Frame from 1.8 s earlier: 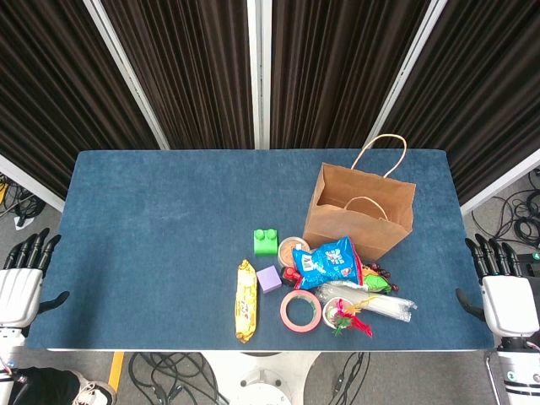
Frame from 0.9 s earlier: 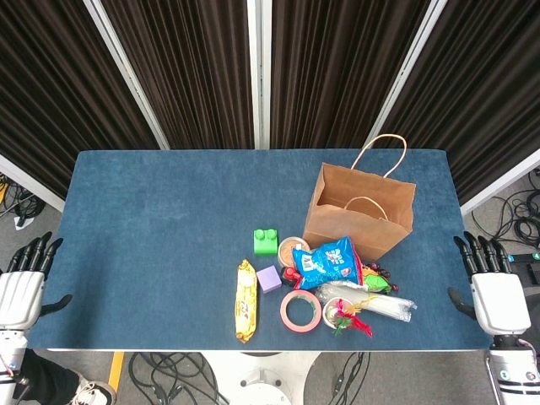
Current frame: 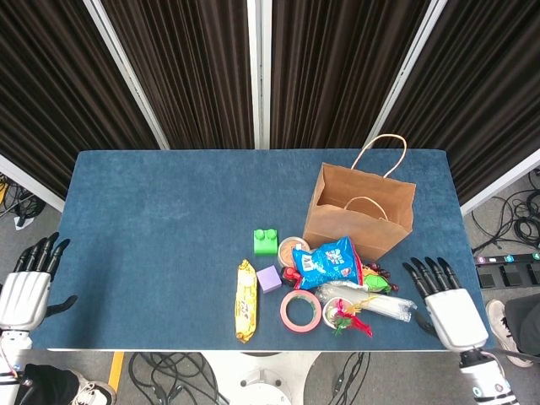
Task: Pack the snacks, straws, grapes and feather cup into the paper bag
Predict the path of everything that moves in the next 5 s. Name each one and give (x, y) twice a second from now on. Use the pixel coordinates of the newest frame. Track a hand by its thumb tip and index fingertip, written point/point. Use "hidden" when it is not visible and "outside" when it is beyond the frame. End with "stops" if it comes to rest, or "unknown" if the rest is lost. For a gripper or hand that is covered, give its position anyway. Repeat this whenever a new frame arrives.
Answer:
blue snack bag: (327, 263) (327, 263) (327, 263) (327, 263) (327, 264) (327, 266) (328, 267) (317, 256) (295, 226) (375, 162) (408, 150)
right robot hand: (415, 313)/(403, 264) (374, 297)/(359, 262) (354, 290)/(337, 256) (339, 285)/(320, 251) (339, 284)/(322, 251) (339, 278)/(326, 255) (340, 272)/(329, 257) (334, 263)/(323, 248) (325, 242)/(310, 222) (400, 193)/(396, 165) (428, 176)/(431, 149)

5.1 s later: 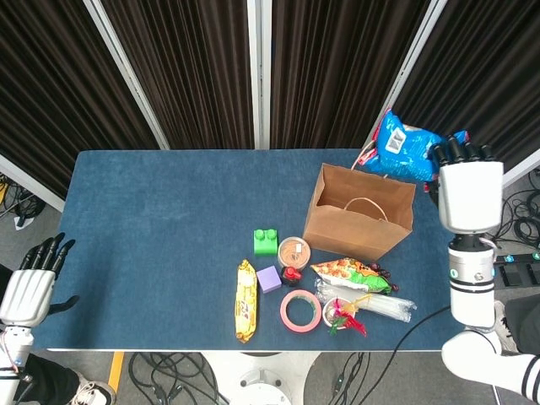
blue snack bag: (411, 150) (381, 171) (369, 203) (364, 210) stops
right robot hand: (430, 175)/(434, 148) (402, 190)/(401, 165) (387, 201)/(383, 169) (390, 197)/(388, 162) (368, 231)/(363, 197) (374, 273)/(370, 240) (408, 297)/(407, 268) (400, 297)/(400, 265) (384, 299)/(383, 263) (375, 295)/(371, 265) (372, 292)/(366, 268)

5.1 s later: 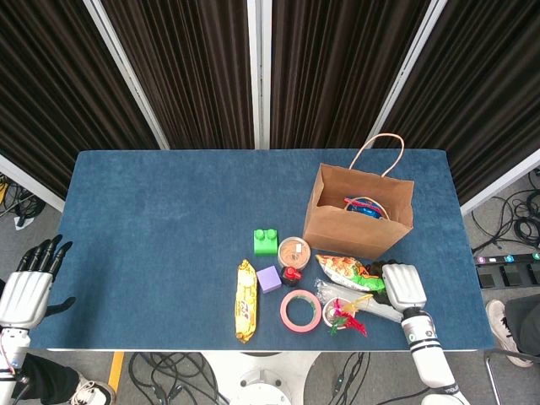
green and orange snack bag: (351, 273) (352, 262) (337, 249) (316, 226) (349, 185) (383, 169) (369, 184) (354, 199) (344, 211) stops
right robot hand: (372, 292)/(365, 268) (374, 284)/(373, 259) (366, 274)/(361, 246) (354, 256)/(346, 221) (384, 220)/(381, 184) (412, 199)/(414, 167) (399, 209)/(400, 179) (390, 212)/(391, 180) (376, 217)/(376, 184) (349, 237)/(345, 205) (356, 279)/(348, 245)

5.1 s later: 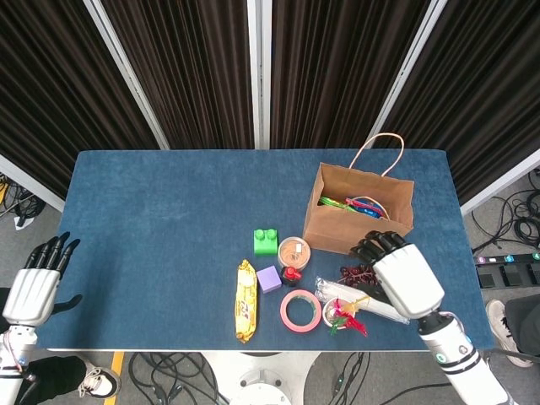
bundle of clear straws: (365, 300) (365, 300) (365, 300) (365, 300) (365, 300) (365, 300) (365, 300) (365, 300) (368, 296) (366, 277) (340, 253)
left robot hand: (81, 296)/(79, 240) (79, 297)/(76, 241) (77, 298)/(73, 242) (75, 298)/(71, 242) stops
right robot hand: (358, 285)/(350, 251) (400, 286)/(391, 257) (390, 289)/(383, 260) (386, 290)/(380, 262) (382, 288)/(375, 258) (383, 305)/(380, 271) (381, 318)/(377, 283) (376, 318)/(376, 287) (380, 312)/(381, 283) (380, 294)/(379, 265) (358, 272)/(350, 237)

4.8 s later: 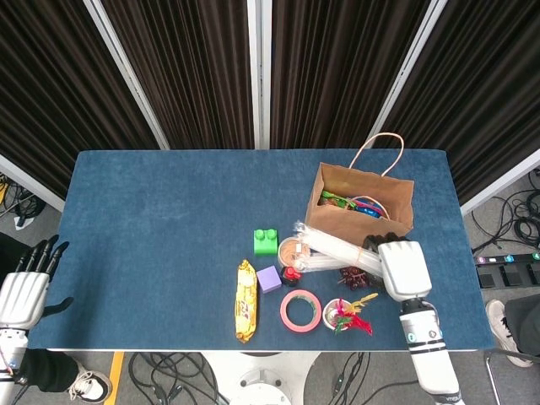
bundle of clear straws: (355, 257) (310, 245) (358, 197) (400, 168) (426, 171) (418, 178) (405, 186) (391, 193) stops
right robot hand: (371, 277)/(364, 244) (332, 263)/(321, 224) (378, 220)/(373, 181) (420, 193)/(420, 153) (443, 192)/(442, 153) (428, 196)/(426, 160) (411, 203)/(408, 169) (395, 208)/(392, 176) (395, 207)/(387, 155) (399, 205)/(388, 145) (390, 207)/(375, 136)

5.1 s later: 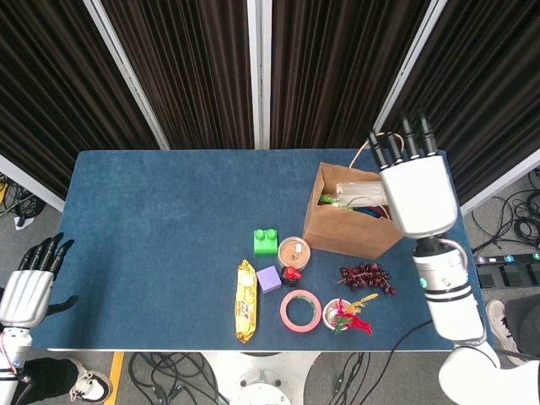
right robot hand: (387, 208)/(371, 134) (332, 239)/(304, 179) (363, 277)/(342, 218) (382, 303)/(368, 247) (384, 313)/(376, 261) (382, 304)/(378, 256) (372, 301)/(370, 255) (370, 302)/(367, 257) (368, 300)/(363, 265) (369, 295)/(365, 270) (370, 291)/(367, 267)

